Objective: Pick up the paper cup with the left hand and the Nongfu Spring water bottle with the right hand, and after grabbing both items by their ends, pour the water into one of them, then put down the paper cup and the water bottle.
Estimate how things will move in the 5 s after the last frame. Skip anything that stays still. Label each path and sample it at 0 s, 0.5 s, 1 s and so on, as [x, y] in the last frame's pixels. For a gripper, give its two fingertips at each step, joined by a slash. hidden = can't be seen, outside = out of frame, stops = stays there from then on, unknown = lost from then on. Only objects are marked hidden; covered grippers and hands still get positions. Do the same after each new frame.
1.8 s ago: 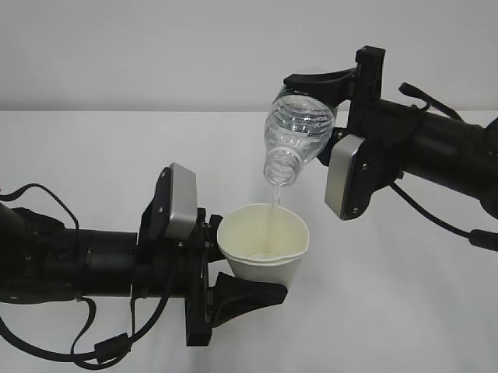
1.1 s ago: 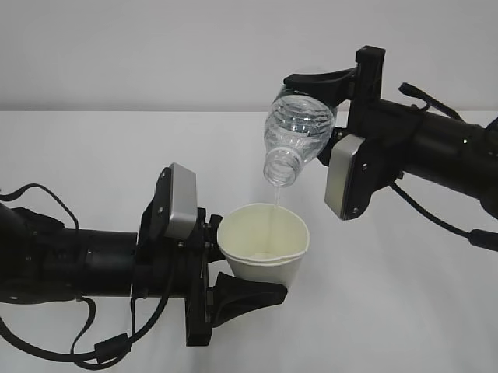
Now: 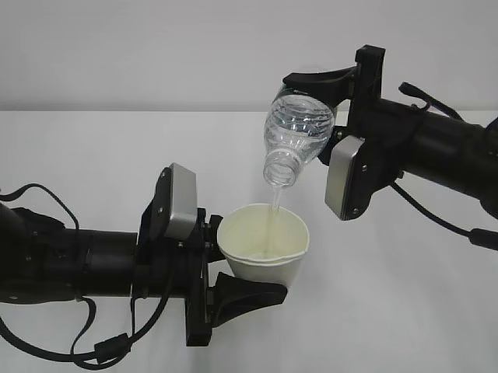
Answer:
white paper cup: [264, 248] [264, 248] [264, 248] [274, 248] stops
robot's left gripper: [274, 255]/[283, 292] [274, 255]/[283, 292] [274, 255]/[283, 292] [288, 257]/[298, 295] stops

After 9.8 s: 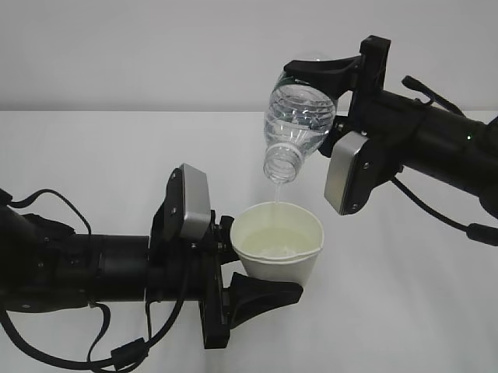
clear plastic water bottle: [301, 111] [301, 111] [301, 111] [301, 111] [301, 111] [301, 111] [300, 110] [301, 109] [303, 108] [309, 103] [318, 89]
robot's right gripper: [288, 104]/[292, 67] [288, 104]/[292, 67] [288, 104]/[292, 67] [288, 102]/[291, 66] [288, 102]/[291, 66] [288, 102]/[291, 66] [287, 99]/[291, 63] [287, 99]/[291, 62] [286, 101]/[292, 63] [290, 102]/[300, 63] [296, 93]/[312, 54]

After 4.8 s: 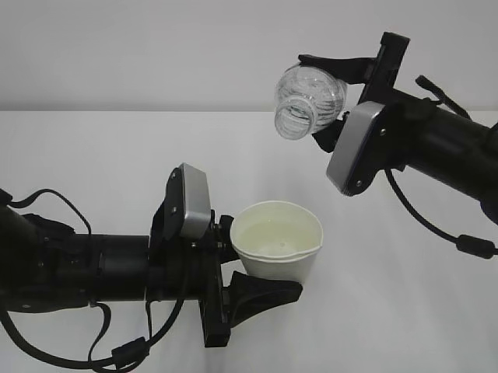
white paper cup: [277, 246] [276, 245] [276, 245] [276, 244] [276, 244] [276, 243] [276, 241] [272, 228] [258, 201] [244, 183] [225, 172]
clear plastic water bottle: [312, 97] [324, 79] [343, 72] [367, 72] [391, 73] [411, 95] [436, 120] [449, 123] stops
robot's left gripper: [286, 253]/[298, 289] [286, 252]/[298, 288] [286, 253]/[298, 288] [285, 252]/[297, 287] [285, 252]/[297, 287] [285, 251]/[297, 287] [285, 250]/[297, 285] [280, 236]/[295, 267] [265, 207]/[285, 230] [249, 190]/[271, 208] [227, 181]/[251, 196]
robot's right gripper: [292, 98]/[306, 58] [300, 88]/[319, 50] [314, 86]/[338, 53] [343, 85]/[373, 60] [363, 93]/[396, 74] [381, 117]/[415, 102] [405, 145]/[440, 135] [416, 146]/[452, 138] stops

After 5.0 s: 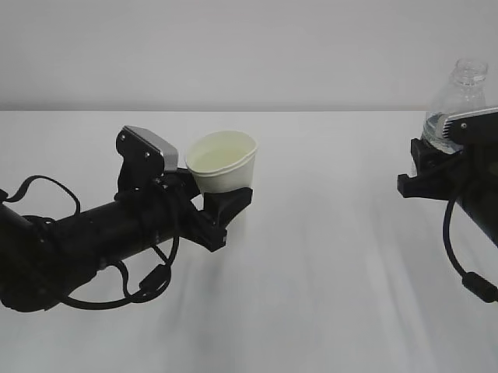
white paper cup: [223, 171] [185, 154] [157, 144] [129, 141] [101, 138] [79, 136] [63, 143] [63, 169] [68, 167] [73, 161] [77, 158]
clear plastic water bottle: [451, 124] [451, 124] [451, 124] [449, 127] [448, 129] [447, 131] [447, 131] [447, 131] [446, 133] stops
robot's left gripper: [224, 180]/[248, 194] [188, 165]/[212, 176] [161, 156]/[185, 165] [131, 149]/[156, 156] [100, 151]/[126, 156] [79, 150]/[107, 154] [56, 159]/[84, 162] [62, 184]/[88, 187] [64, 181]/[90, 184] [70, 169]/[96, 172] [76, 169]/[101, 171]
robot's right gripper: [416, 147]/[452, 140] [416, 148]/[452, 140] [416, 148]/[452, 140] [415, 151]/[451, 143] [414, 154]/[450, 146] [414, 155]/[449, 148] [414, 155]/[449, 148] [414, 156]/[449, 148] [413, 159]/[448, 152] stops

